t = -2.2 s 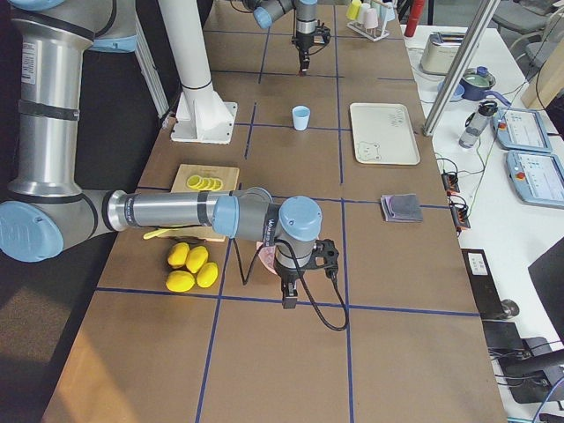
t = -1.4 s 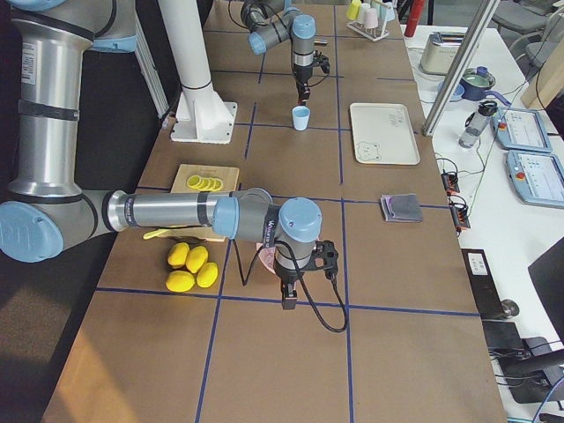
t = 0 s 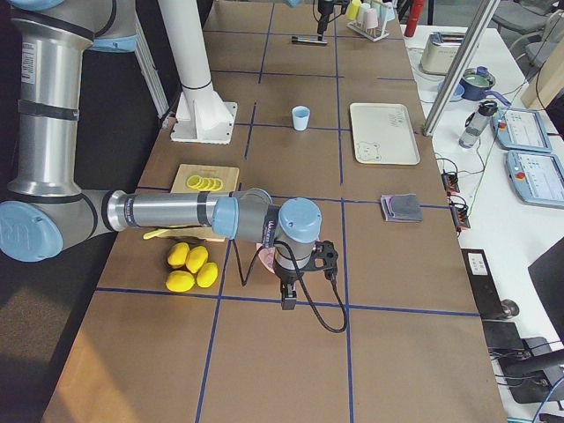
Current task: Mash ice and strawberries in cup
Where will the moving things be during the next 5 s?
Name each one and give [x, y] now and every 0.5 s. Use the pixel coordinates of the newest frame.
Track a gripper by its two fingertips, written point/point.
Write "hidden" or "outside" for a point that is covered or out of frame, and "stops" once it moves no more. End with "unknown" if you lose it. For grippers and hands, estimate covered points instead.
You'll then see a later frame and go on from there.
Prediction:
metal muddler with black tip: [309, 41] [309, 41] [309, 41] [309, 41] [309, 41] [310, 40] [312, 39] [328, 34] [333, 38] [323, 54] [314, 70]
robot's left gripper: [322, 36]/[317, 46] [325, 21]/[320, 28] [323, 27]/[320, 35] [322, 33]/[319, 41] [319, 39]/[316, 46] [318, 41]/[316, 47] [320, 42]/[319, 45] [338, 34]/[336, 36] [349, 33]/[345, 34] [336, 52]/[330, 53] [323, 65]/[316, 67]

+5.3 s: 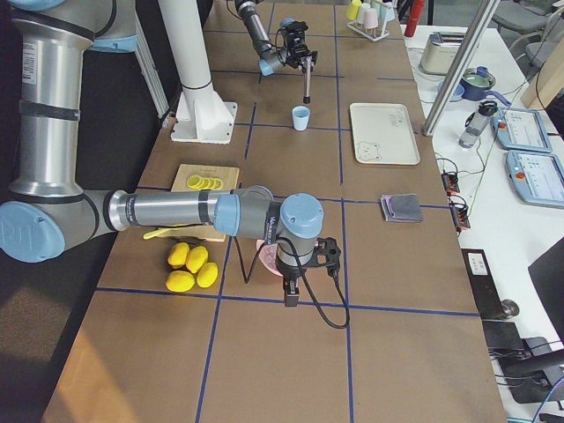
metal muddler with black tip: [308, 80] [305, 87] [303, 93] [298, 97] [298, 94] [300, 87] [303, 80] [304, 67] [306, 52] [307, 44] [307, 39]
robot's left gripper: [311, 72]/[305, 73] [310, 75]/[304, 77] [304, 86]/[298, 87] [298, 91]/[292, 93] [305, 85]/[299, 86] [315, 76]/[309, 77] [313, 75]/[307, 77] [311, 72]/[306, 75] [317, 54]/[314, 57] [317, 27]/[316, 30] [316, 26]/[315, 29]

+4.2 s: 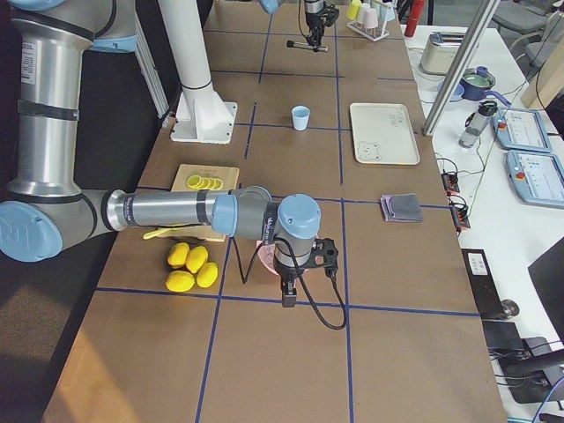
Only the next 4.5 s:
metal muddler with black tip: [307, 47] [307, 42] [307, 38] [308, 33] [307, 36] stops
robot's left gripper: [319, 42]/[317, 46] [315, 24]/[314, 27] [317, 29]/[316, 32] [316, 34]/[315, 38] [315, 35]/[315, 38] [315, 31]/[314, 40] [319, 14]/[317, 22] outside outside outside

